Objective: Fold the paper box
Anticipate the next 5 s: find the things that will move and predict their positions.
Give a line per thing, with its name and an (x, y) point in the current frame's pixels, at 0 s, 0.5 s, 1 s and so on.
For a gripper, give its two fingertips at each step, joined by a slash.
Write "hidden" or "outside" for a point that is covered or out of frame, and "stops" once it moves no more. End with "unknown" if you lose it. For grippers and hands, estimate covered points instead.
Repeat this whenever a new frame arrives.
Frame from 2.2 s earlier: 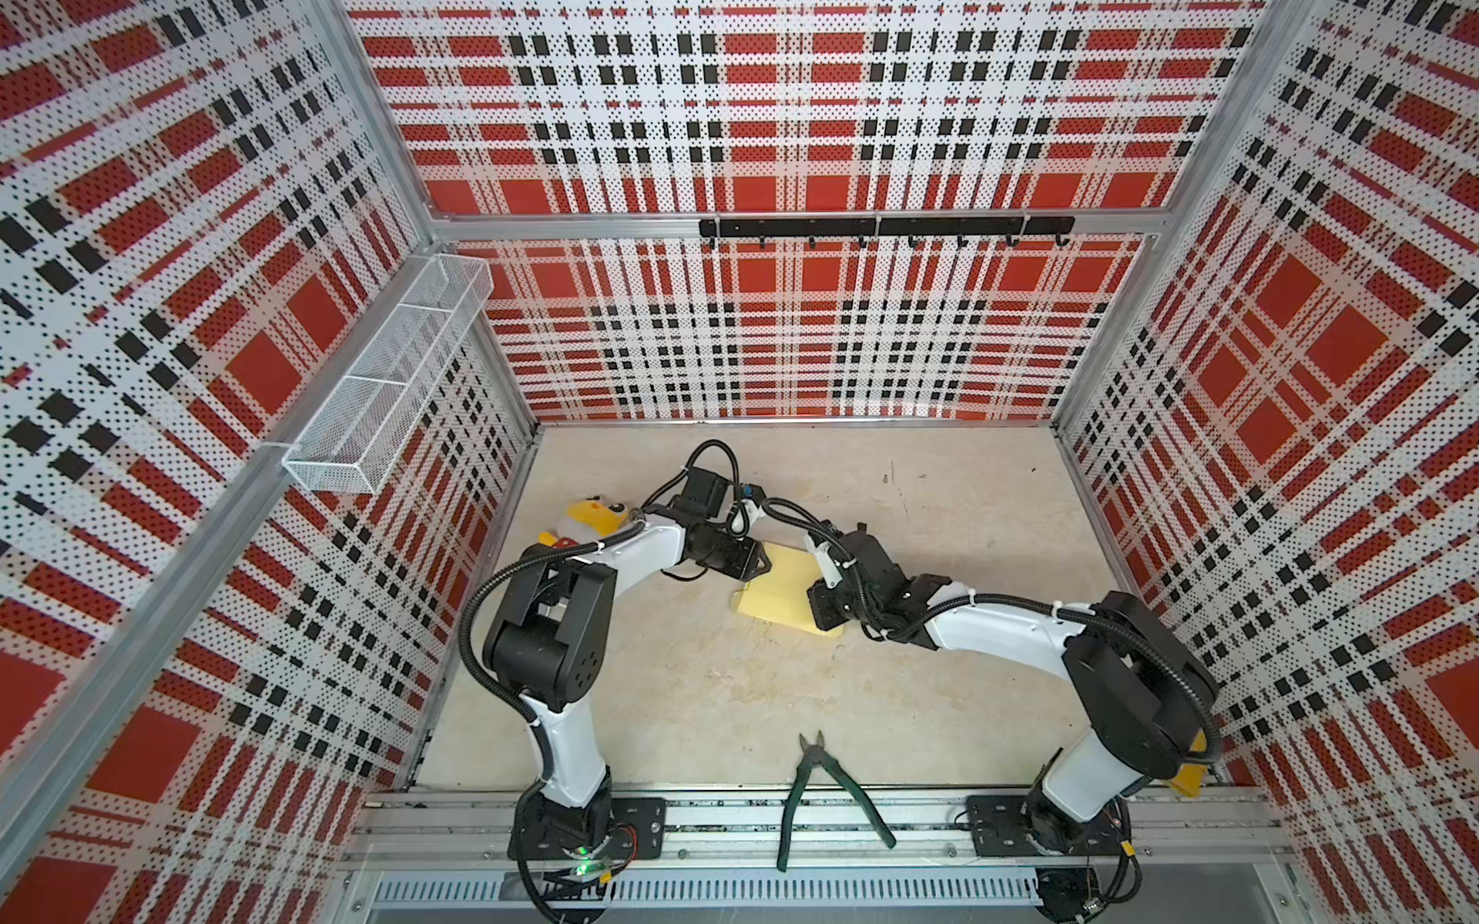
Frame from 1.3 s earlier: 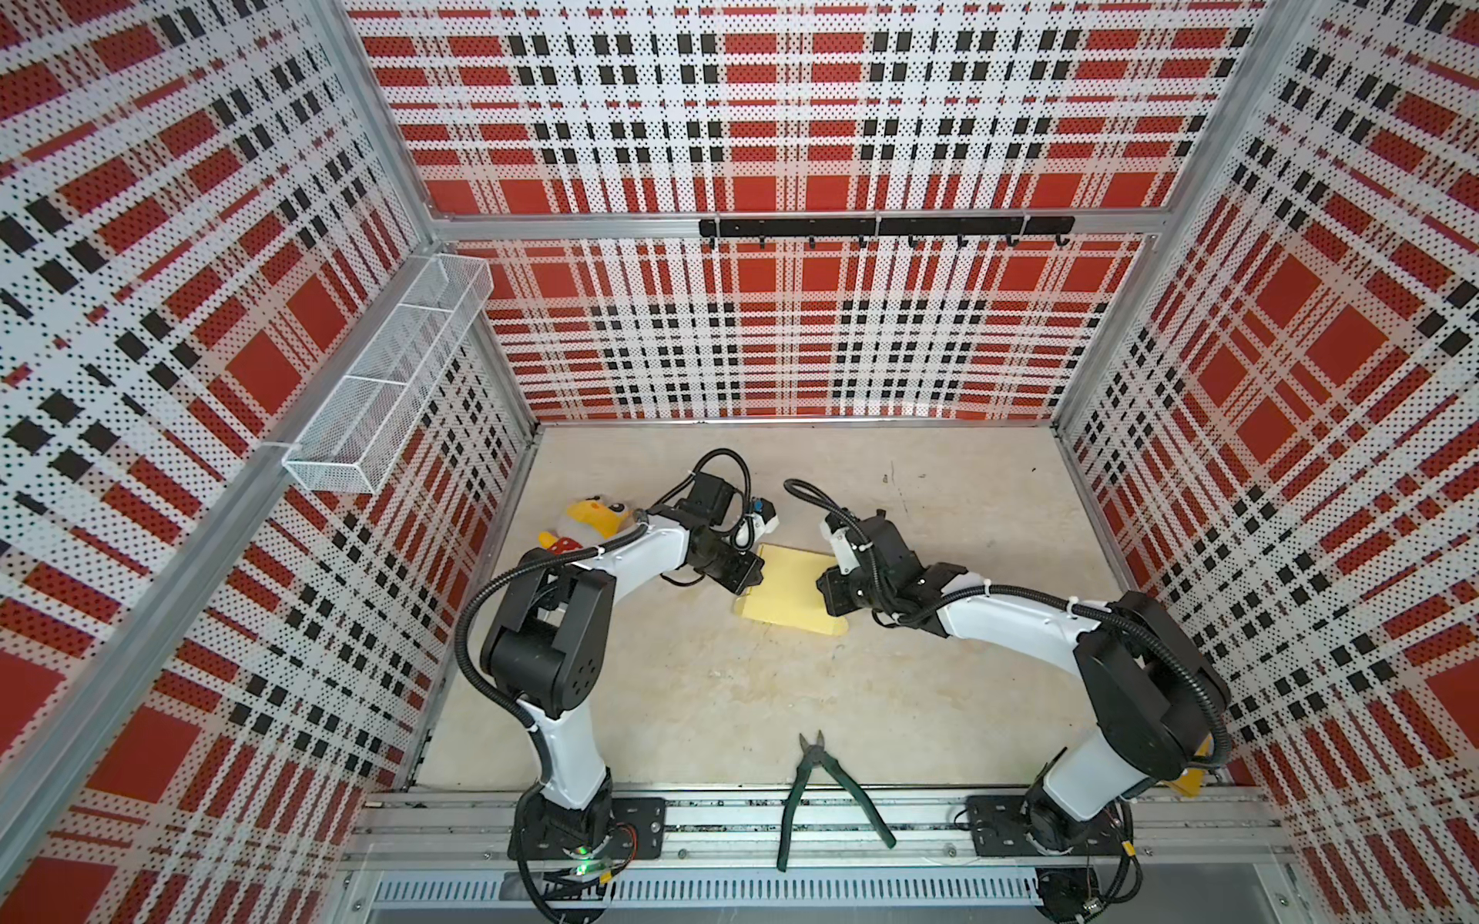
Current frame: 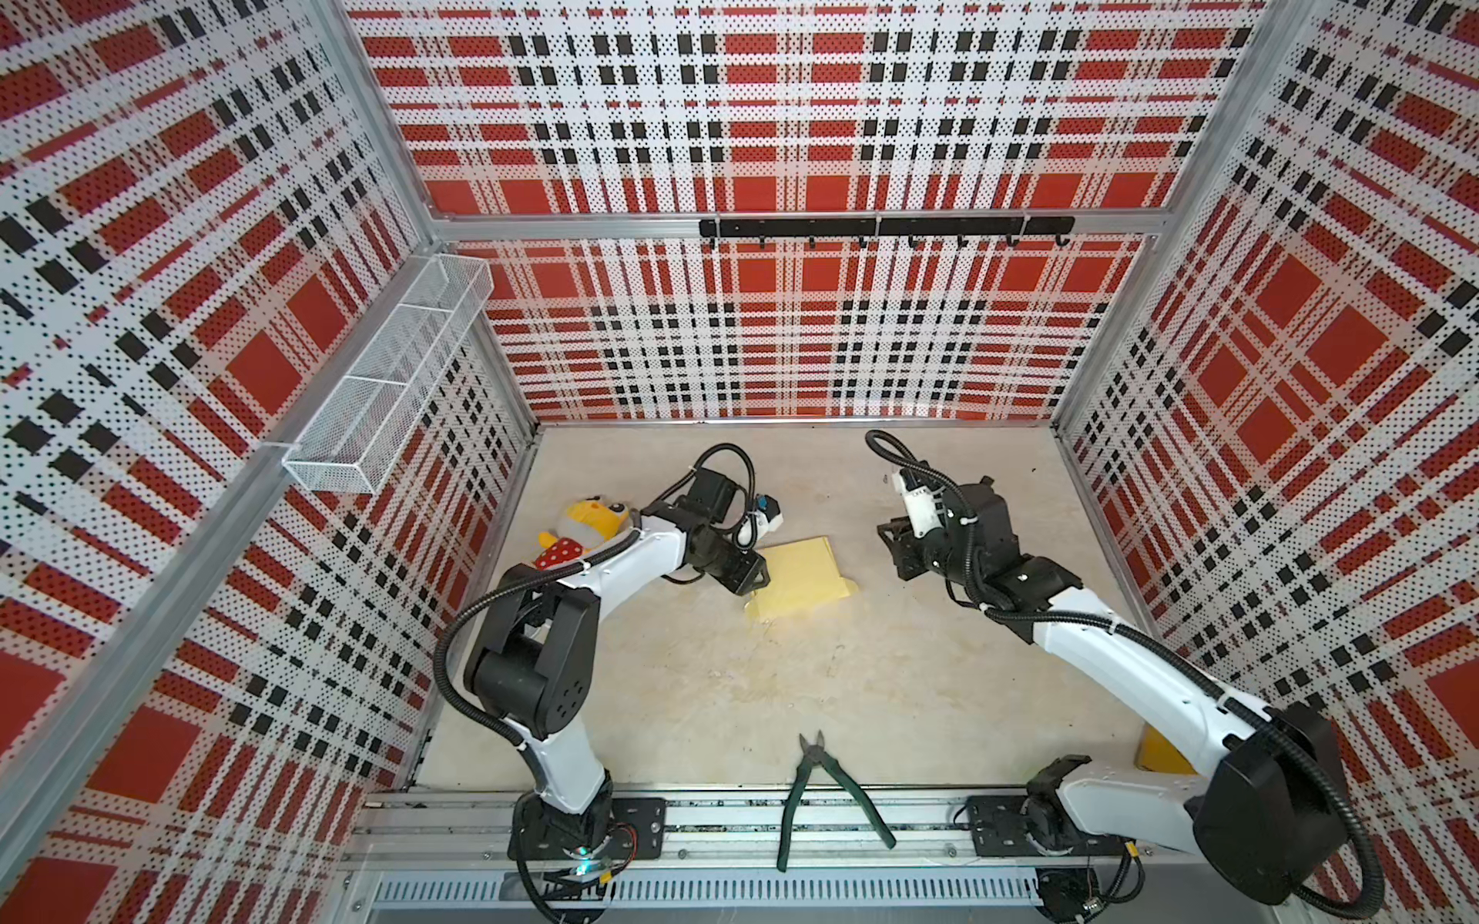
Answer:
robot's left gripper: (754, 573)/(766, 582) (751, 561)/(763, 568) (705, 581)/(734, 572) (732, 581)/(753, 574) (750, 572)/(770, 566) (765, 578)/(779, 577) (766, 575)/(776, 576) (769, 569)/(775, 569) stops
robot's right gripper: (876, 531)/(888, 526) (813, 543)/(819, 539) (808, 589)/(812, 587) (801, 588)/(805, 586) (796, 591)/(801, 589) (804, 600)/(808, 598) (815, 583)/(835, 564) (853, 606)/(867, 556) (865, 612)/(867, 564) (855, 619)/(851, 574) (843, 609)/(841, 572)

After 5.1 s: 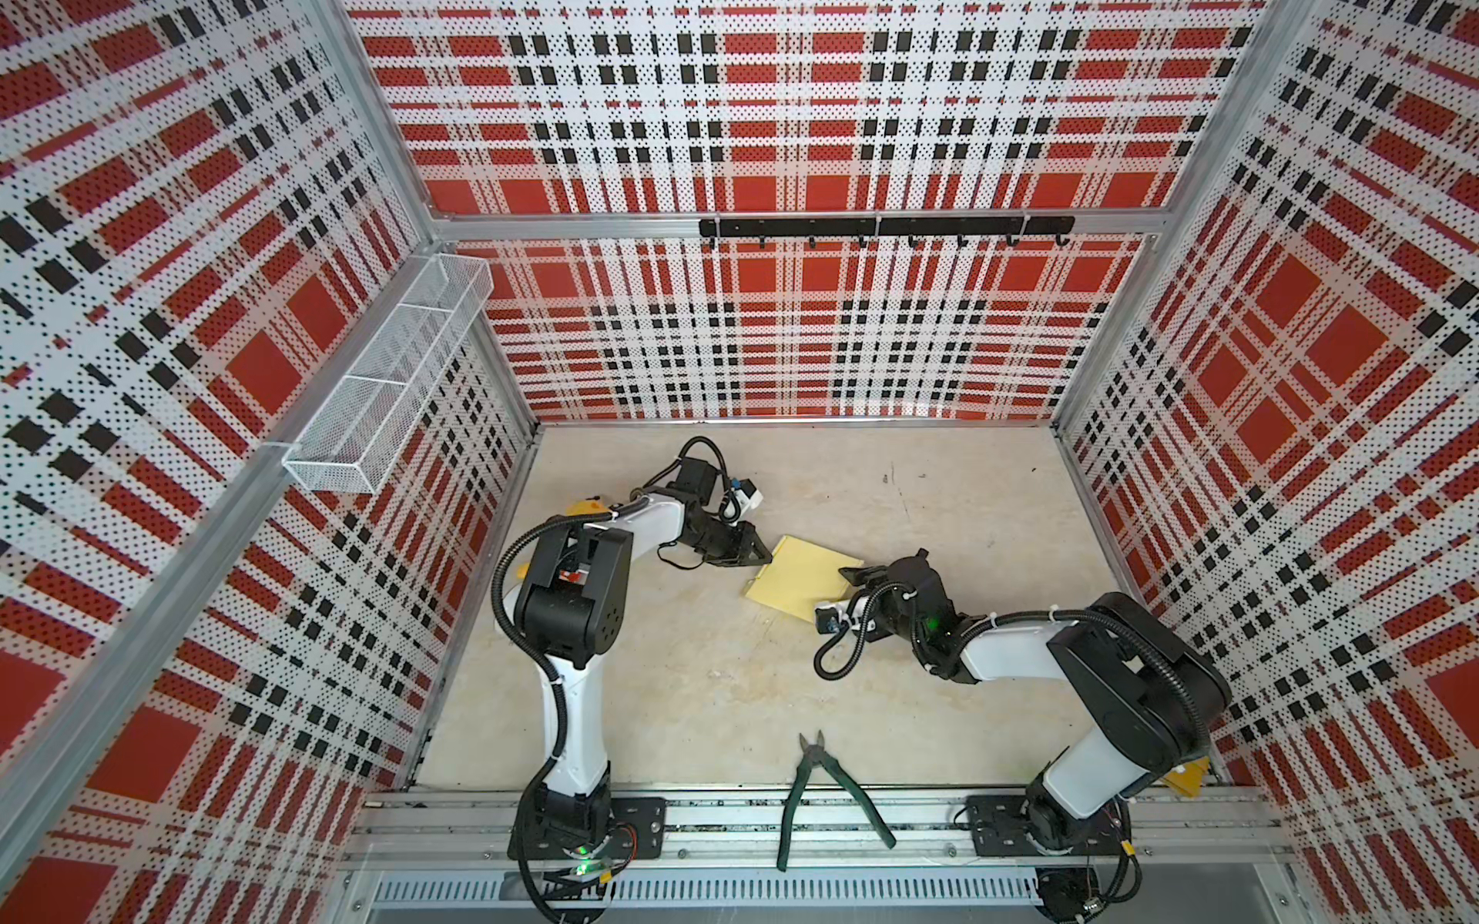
yellow paper box: (804, 582) (788, 568) (782, 575) (775, 581) (774, 585) (773, 586) (770, 580) (776, 565) (784, 558) stops
robot's left gripper: (768, 562)/(772, 561) (748, 488)/(765, 493) (756, 484)/(762, 525) (755, 527)/(747, 574) (755, 564)/(744, 601) (755, 569)/(749, 591) (754, 567)/(749, 588) (758, 549)/(758, 570) (768, 553)/(770, 574) stops
robot's right gripper: (841, 604)/(840, 574) (825, 593)/(829, 568) (808, 602)/(814, 580) (804, 611)/(809, 590) (803, 613)/(807, 592) (801, 610)/(805, 589) (810, 620)/(819, 583) (844, 566)/(863, 542) (830, 525)/(846, 515) stops

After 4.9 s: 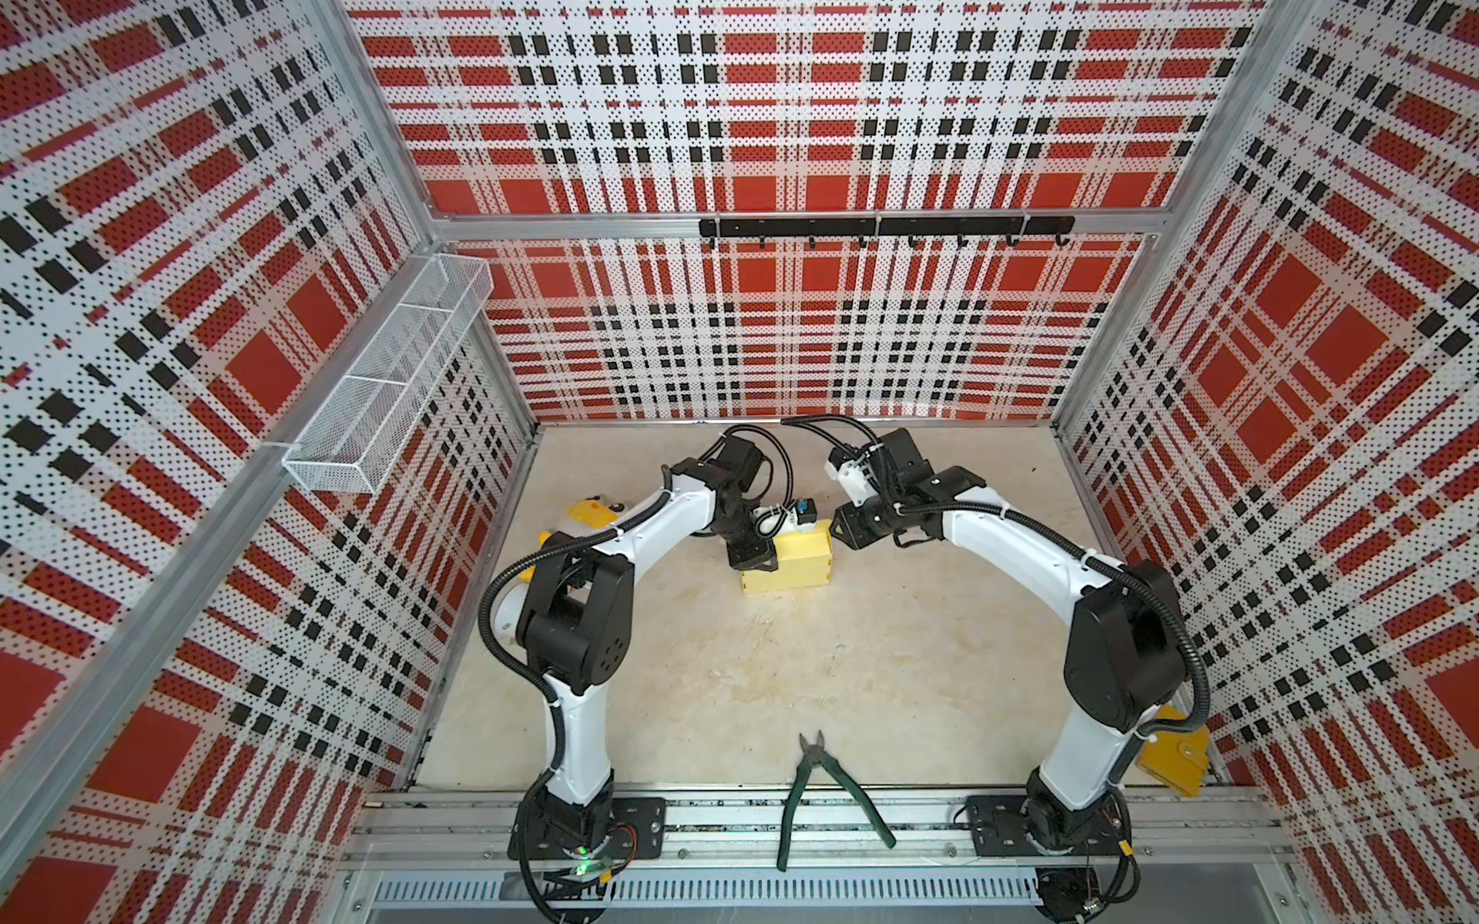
robot's left gripper: (771, 549)/(775, 568) (771, 549)/(775, 568) (772, 547)/(776, 566) (772, 547)/(776, 566) (772, 547)/(777, 566) (772, 547)/(777, 566) (772, 547)/(777, 566) (772, 547)/(777, 565) (772, 543)/(780, 568) (777, 525)/(787, 551) (769, 514)/(784, 538)

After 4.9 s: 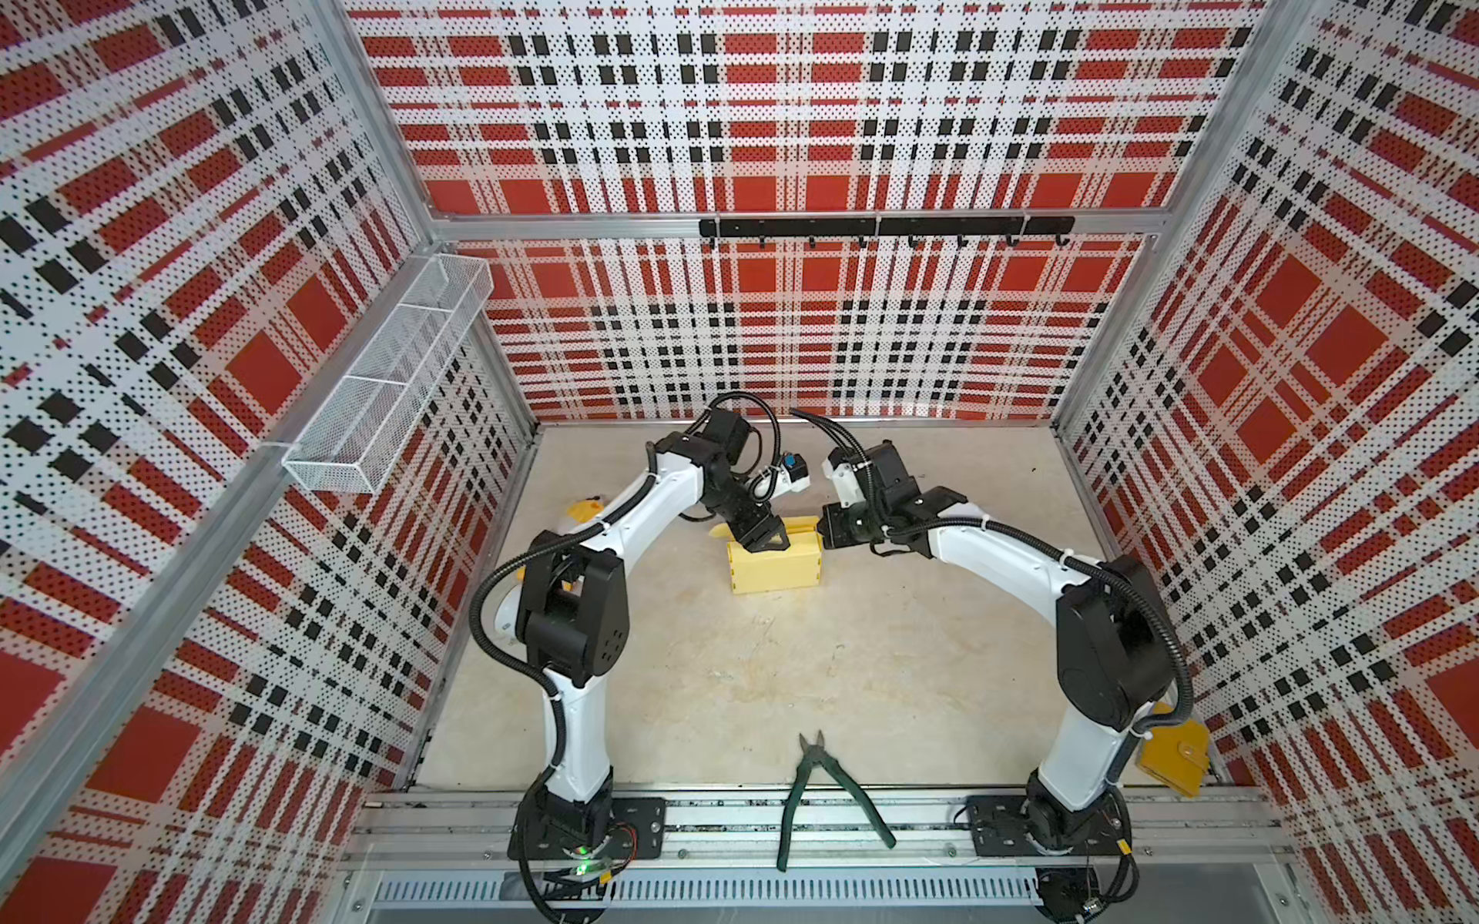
robot's left gripper: (772, 521)/(786, 545) (732, 504)/(752, 526) (694, 522)/(715, 535) (713, 526)/(725, 534) (717, 530)/(722, 533) (727, 534)/(730, 536) (714, 539)/(725, 544) (718, 542)/(722, 543) (723, 546)/(725, 546) stops

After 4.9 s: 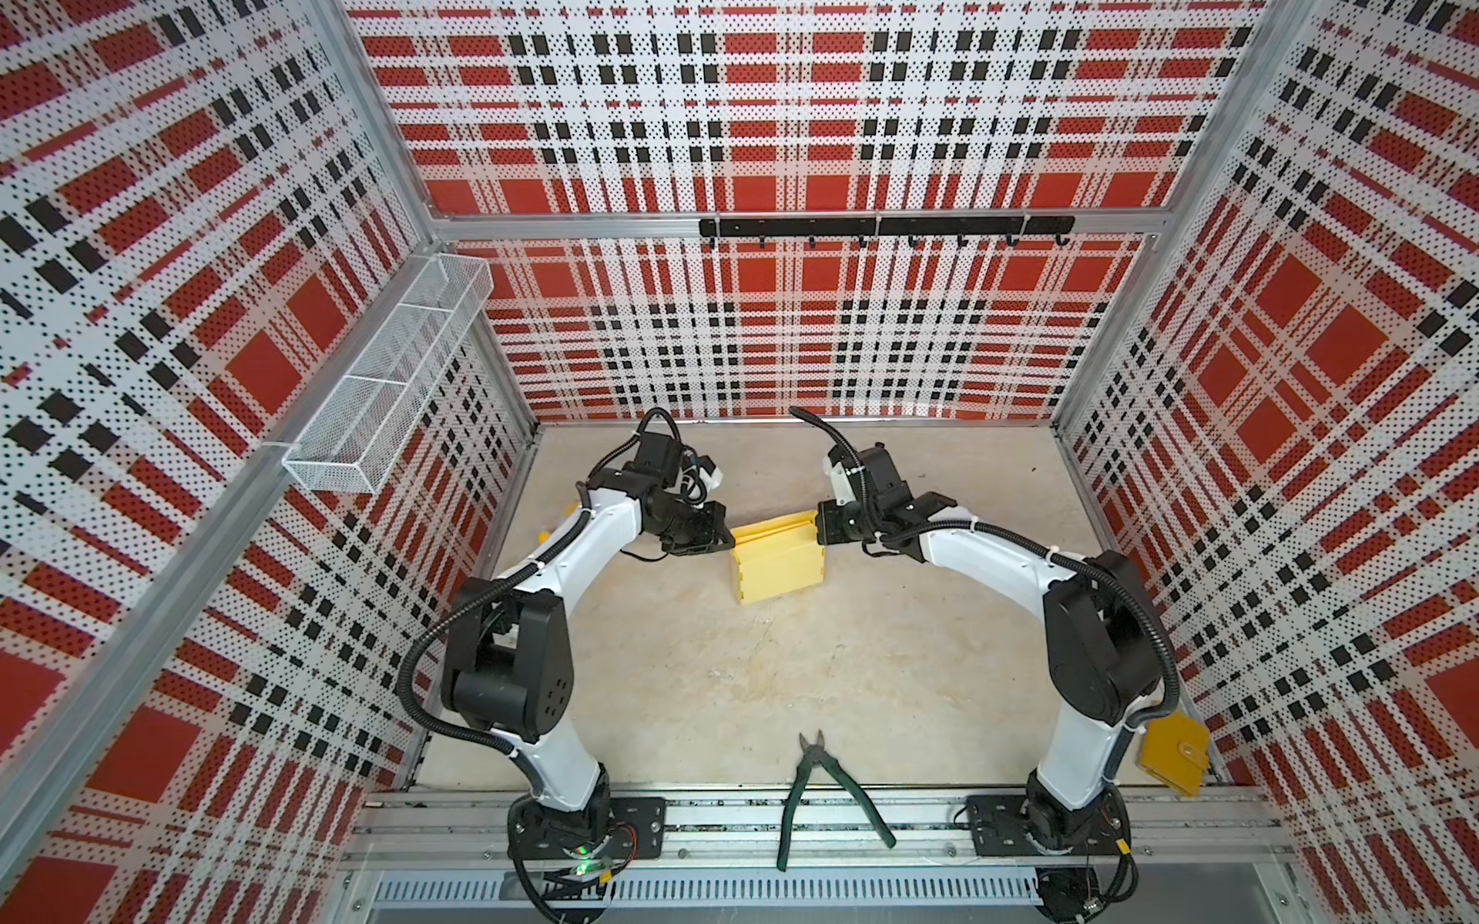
yellow paper box: (779, 557) (777, 574) (773, 583) (774, 584) (774, 584) (774, 588) (770, 598) stops
robot's left gripper: (734, 544)/(735, 544) (732, 541)/(734, 541) (734, 540)/(735, 540) (732, 538)/(732, 538) (729, 539)/(734, 539) (720, 519)/(740, 523) (717, 545)/(740, 557) (711, 578)/(734, 593) (714, 582)/(730, 593) (720, 596)/(722, 597) (729, 592)/(730, 593)
robot's right gripper: (814, 524)/(814, 524) (816, 538)/(816, 538) (817, 566)/(817, 566) (816, 557)/(816, 557) (820, 551)/(820, 551) (821, 554)/(821, 554) (819, 561)/(819, 561) (818, 570)/(818, 570) stops

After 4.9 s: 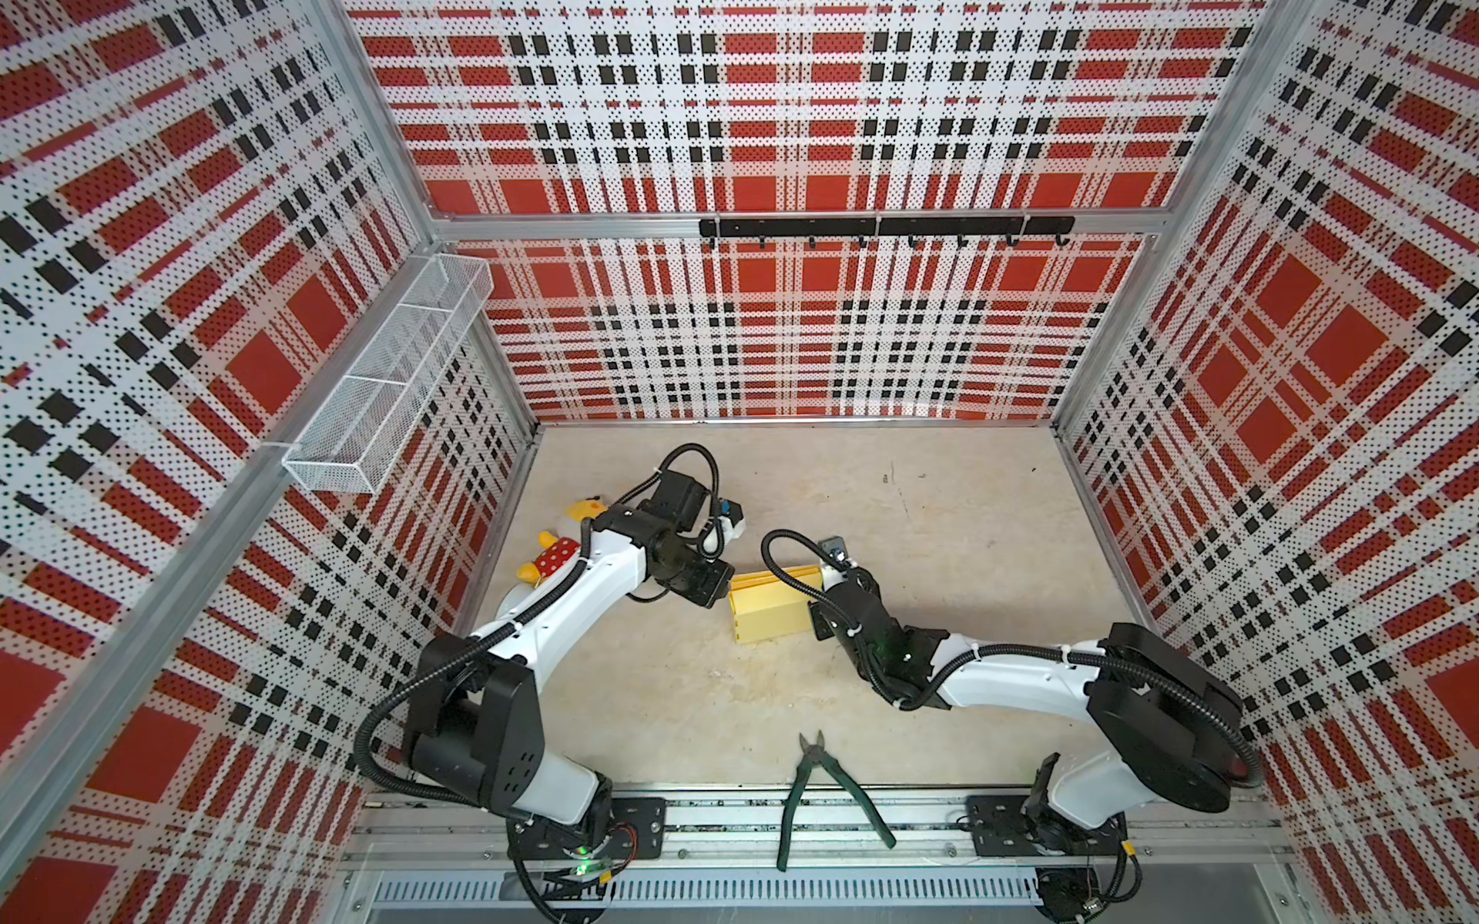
robot's left gripper: (725, 593)/(726, 594) (735, 594)/(737, 594) (741, 591)/(742, 591) (748, 586)/(749, 586) stops
robot's right gripper: (822, 576)/(822, 576) (828, 574)/(828, 574) (830, 573)/(830, 573) (835, 571)/(835, 571) (839, 571)/(839, 571) (837, 574)/(837, 574) (835, 590)/(842, 588) (833, 576)/(848, 569) (794, 574)/(811, 569) (780, 577)/(794, 574) (780, 585)/(794, 582)

